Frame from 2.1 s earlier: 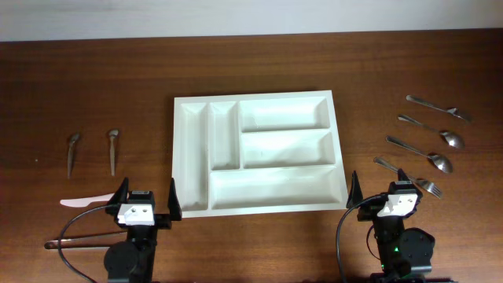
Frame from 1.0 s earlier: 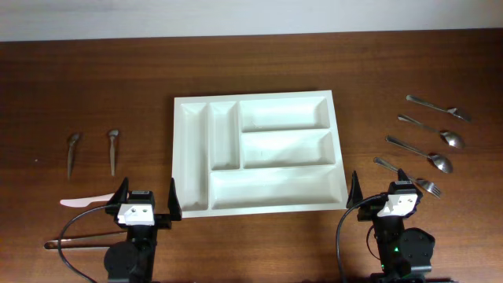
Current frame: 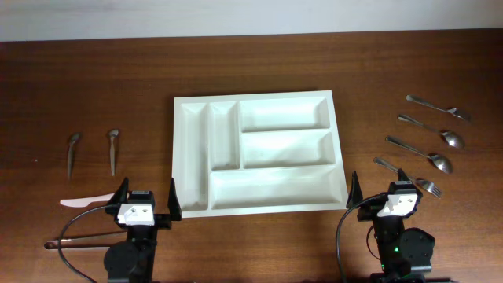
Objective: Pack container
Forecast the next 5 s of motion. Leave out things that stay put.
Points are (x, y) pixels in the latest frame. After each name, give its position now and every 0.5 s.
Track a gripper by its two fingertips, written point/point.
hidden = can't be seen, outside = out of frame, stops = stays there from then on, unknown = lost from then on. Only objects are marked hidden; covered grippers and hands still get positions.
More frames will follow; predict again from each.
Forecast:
robot's right gripper: (355, 172)/(397, 171) (356, 170)/(398, 168) (400, 176)/(452, 185) (383, 150)/(434, 154) (423, 142)/(455, 177) (438, 159)/(444, 198) (420, 165)/(420, 200) (419, 159)/(413, 193) (414, 165)/(409, 197) (413, 164)/(408, 196) (410, 167)/(404, 198)

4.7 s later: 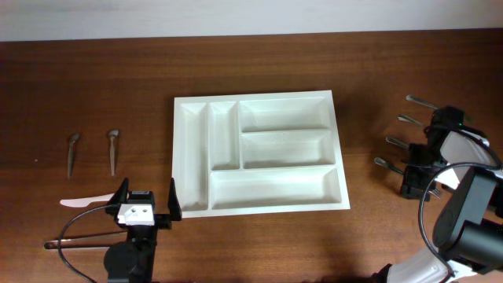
metal fork: (409, 177) (409, 177) (409, 177) (409, 177) (409, 180) (414, 173) (401, 145) (351, 121) (312, 134) (294, 153) (287, 162)
robot's right gripper: (412, 166)/(406, 197) (410, 167)/(404, 198) (408, 166)/(402, 197) (406, 171)/(403, 189) (404, 181)/(403, 182) (405, 186)/(405, 186) (407, 132)/(407, 132) (338, 122)/(338, 122) (306, 133)/(307, 135) (299, 141)/(301, 145) (322, 128)/(332, 155)

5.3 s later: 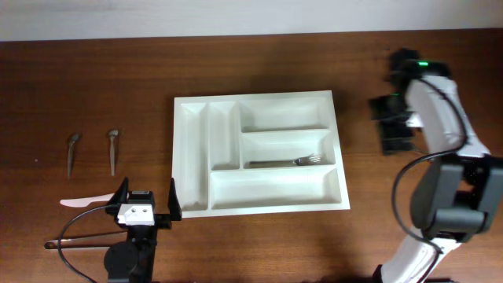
robot's right gripper: (378, 121)/(387, 154) (414, 125)/(419, 158) (420, 114)/(428, 148) (425, 118)/(427, 152) (422, 126)/(421, 158) (419, 133)/(416, 163) (420, 133)/(415, 163) (416, 138)/(412, 167) (417, 137)/(412, 166) (416, 137)/(412, 166) (417, 147)/(415, 160)

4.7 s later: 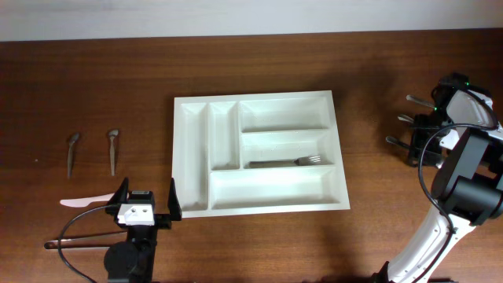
large metal spoon: (422, 154) (422, 153) (424, 148) (411, 138) (367, 119) (322, 101) (309, 103) (299, 118) (286, 121) stops
robot's right gripper: (416, 139)/(413, 165) (417, 147)/(416, 160) (417, 153)/(417, 154) (425, 128)/(425, 128) (357, 97)/(357, 97) (315, 101)/(316, 102) (303, 103)/(303, 105) (296, 111)/(297, 114) (299, 101)/(308, 130) (406, 92)/(407, 125) (452, 107)/(450, 141)

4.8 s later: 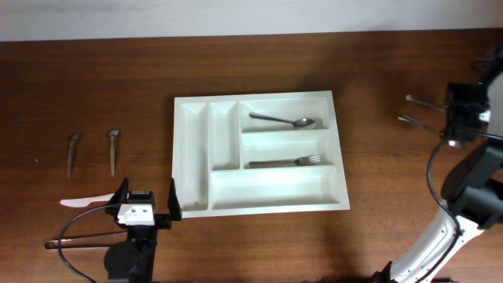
large metal spoon: (434, 131) (434, 131) (434, 131) (434, 131) (434, 131) (434, 131) (435, 130) (436, 128) (401, 109) (342, 93) (298, 112)
robot's right gripper: (448, 106)/(446, 139) (449, 107)/(449, 139) (441, 115)/(441, 146) (440, 118)/(440, 148) (434, 126)/(435, 155) (434, 131)/(435, 156) (435, 138)/(436, 146) (434, 143)/(434, 143) (421, 95)/(421, 96) (328, 89)/(328, 89) (296, 101)/(297, 103)

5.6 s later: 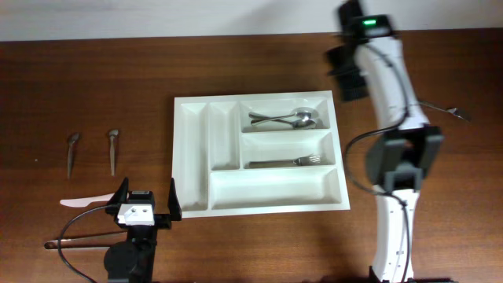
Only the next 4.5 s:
robot's right gripper: (342, 67)/(352, 98) (441, 87)/(446, 115) (463, 54)/(463, 54) (455, 73)/(455, 73) (453, 82)/(453, 82) (448, 90)/(448, 90) (443, 98)/(443, 98) (443, 99)/(443, 99) (442, 100)/(442, 100) (440, 104)/(440, 104)

